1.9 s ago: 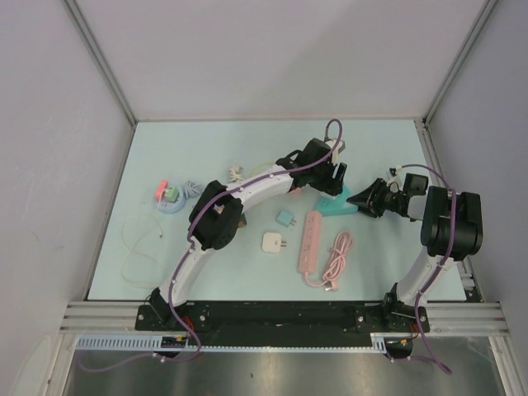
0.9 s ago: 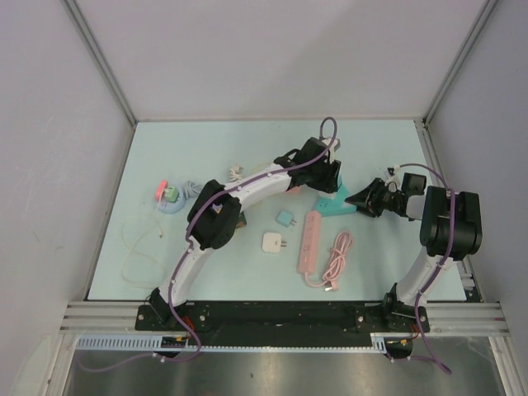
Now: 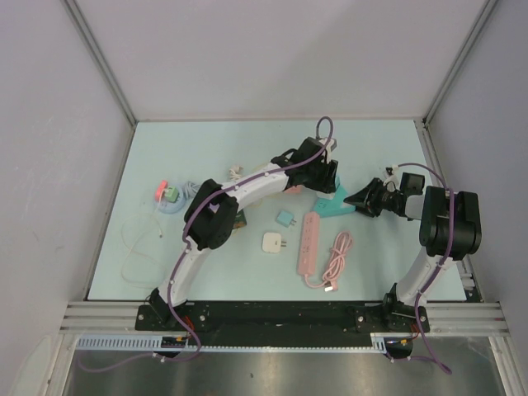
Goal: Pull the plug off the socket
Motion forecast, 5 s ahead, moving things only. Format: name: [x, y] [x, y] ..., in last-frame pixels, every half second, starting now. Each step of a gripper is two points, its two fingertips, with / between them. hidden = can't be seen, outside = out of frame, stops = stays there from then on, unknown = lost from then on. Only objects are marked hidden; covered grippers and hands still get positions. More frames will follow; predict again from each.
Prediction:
white cube adapter: [327, 191] [332, 179] [330, 176] [317, 165] [314, 173] [314, 177] stops
robot's left gripper: [322, 186]/[335, 190] [332, 173]/[345, 178] [324, 172]/[338, 177] [312, 157]/[326, 159] [309, 168]/[322, 169] [306, 167]/[327, 169] [332, 174]/[351, 183] [329, 173]/[348, 181] [331, 181]/[344, 187] [336, 181]/[340, 182] [333, 180]/[337, 181]

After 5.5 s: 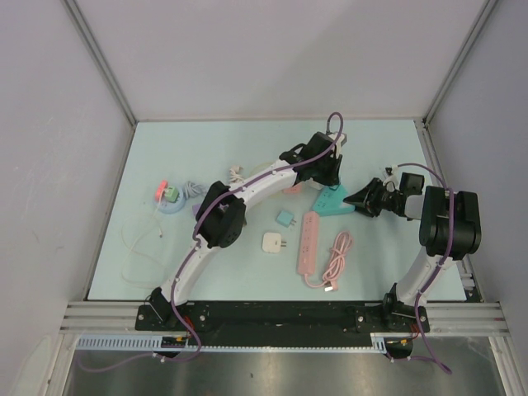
dark teal plug: [334, 181] [335, 175] [336, 152] [313, 151] [283, 140] [285, 157] stops
robot's left gripper: [333, 179]/[337, 181] [332, 179]/[336, 180] [337, 149]/[341, 151] [323, 155]/[327, 155] [280, 138]/[284, 137] [282, 154]/[290, 152] [264, 145]/[286, 144] [205, 163]/[234, 158] [188, 193]/[217, 187] [171, 211]/[198, 202] [161, 212]/[188, 201]
robot's right gripper: [346, 201]/[349, 206] [346, 201]/[349, 206] [346, 201]/[350, 205] [346, 201]/[350, 205] [346, 200]/[351, 207] [346, 200]/[351, 207] [342, 197]/[351, 206] [354, 190]/[373, 202] [291, 200]/[316, 201] [243, 205]/[267, 200] [230, 213]/[253, 205]

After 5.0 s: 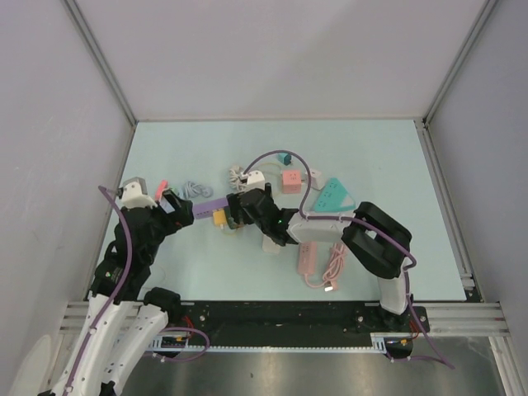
purple power strip: [217, 206] [218, 207] [221, 208] [229, 210] [232, 212] [232, 214] [233, 215] [232, 217] [230, 218] [226, 215] [221, 213]
dark green cube adapter: [235, 216] [236, 218] [240, 219] [249, 217] [253, 216] [254, 216] [255, 215] [255, 215] [255, 215] [260, 213] [266, 209]
yellow plug: [219, 218] [221, 218] [226, 219] [235, 220] [239, 221] [240, 222] [241, 223] [241, 225] [240, 225] [236, 222] [231, 219]
robot's left gripper: [162, 212]/[189, 201] [160, 212]/[188, 201] [171, 213]/[197, 204] [202, 212]/[222, 207] [209, 203]/[229, 207] [216, 207]/[234, 213] [218, 211]/[234, 217] [225, 217]/[232, 220] [226, 219]/[231, 221] [219, 217]/[225, 219] [214, 216]/[220, 217]
robot's right gripper: [232, 211]/[255, 204] [225, 223]/[246, 213] [239, 221]/[253, 212] [246, 221]/[259, 211] [249, 222]/[260, 211] [251, 223]/[261, 212] [251, 223]/[261, 212] [250, 223]/[260, 211] [251, 221]/[260, 209] [255, 220]/[265, 208] [262, 214]/[273, 204]

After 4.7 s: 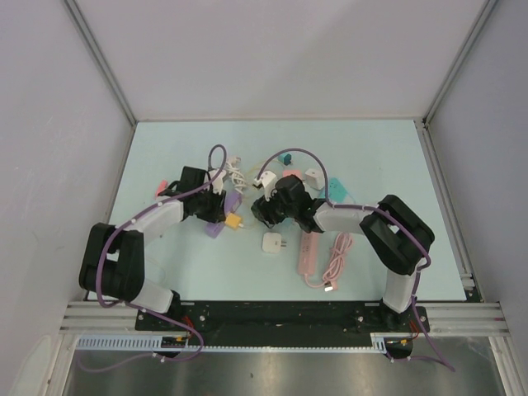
purple power strip: [224, 214] [218, 212] [215, 216] [218, 218] [221, 220] [222, 227] [223, 230] [220, 229] [212, 226] [216, 227] [217, 227]
dark green cube adapter: [264, 211] [268, 208] [270, 211] hidden hidden hidden hidden hidden [275, 200] stops
yellow plug: [233, 221] [228, 217] [226, 218] [227, 218] [230, 221] [232, 228] [233, 230] [239, 231] [249, 230] stops
robot's left gripper: [218, 216]/[223, 218] [212, 215]/[218, 215] [210, 221]/[216, 220] [213, 222]/[218, 221] [216, 224]/[221, 223] [216, 234]/[222, 232] [216, 234]/[222, 231] [210, 232]/[216, 229] [207, 230]/[212, 228] [206, 228]/[221, 223] [172, 194]/[196, 189]
robot's right gripper: [260, 217]/[270, 206] [261, 213]/[275, 202] [252, 199]/[271, 196] [230, 218]/[246, 222] [229, 217]/[235, 219] [231, 226]/[236, 227] [232, 225]/[237, 227] [240, 225]/[244, 227] [246, 225]/[251, 227] [242, 221]/[259, 225] [237, 219]/[258, 218]

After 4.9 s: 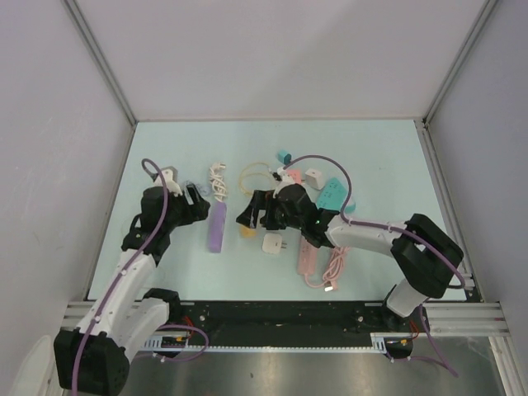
round light blue socket: hidden [170, 200] [170, 200] [170, 200] [170, 200] [170, 200] [170, 201] [172, 207] [175, 218] [179, 223] [182, 225]
coral red plug: hidden hidden hidden hidden hidden hidden hidden [165, 206] [166, 218] [170, 222] [173, 224]
light green plug: hidden [171, 195] [171, 195] [171, 195] [171, 195] [171, 195] [171, 195] [173, 202] [177, 212] hidden hidden
robot's left gripper: [186, 208]/[207, 204] [164, 185]/[185, 179] [164, 186]/[185, 183] [165, 187]/[186, 184] [156, 183]/[178, 180] [160, 187]/[177, 185] [164, 195]/[175, 194] [170, 198]/[176, 197] [172, 213]/[178, 211] [176, 219]/[182, 217] [185, 219]/[190, 218]
robot's right gripper: [238, 220]/[259, 220] [240, 222]/[262, 219] [242, 229]/[264, 225] [242, 232]/[263, 227] [241, 231]/[262, 226] [241, 231]/[262, 226] [241, 231]/[262, 226] [240, 231]/[261, 226] [211, 258]/[228, 254] [194, 256]/[209, 255] [205, 226]/[218, 230]

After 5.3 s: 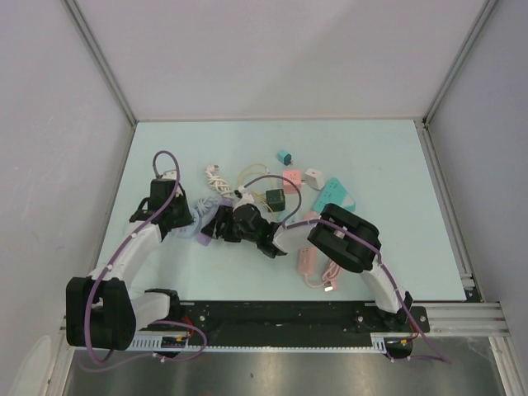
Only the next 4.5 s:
purple power strip: [214, 221] [213, 221] [219, 213] [229, 201] stops
robot's right gripper: [203, 231]/[217, 233] [193, 250]/[196, 250] [193, 241]/[194, 241] [200, 223]/[206, 223] [190, 230]/[200, 231] [194, 231]/[200, 235] [195, 232]/[199, 235] stops

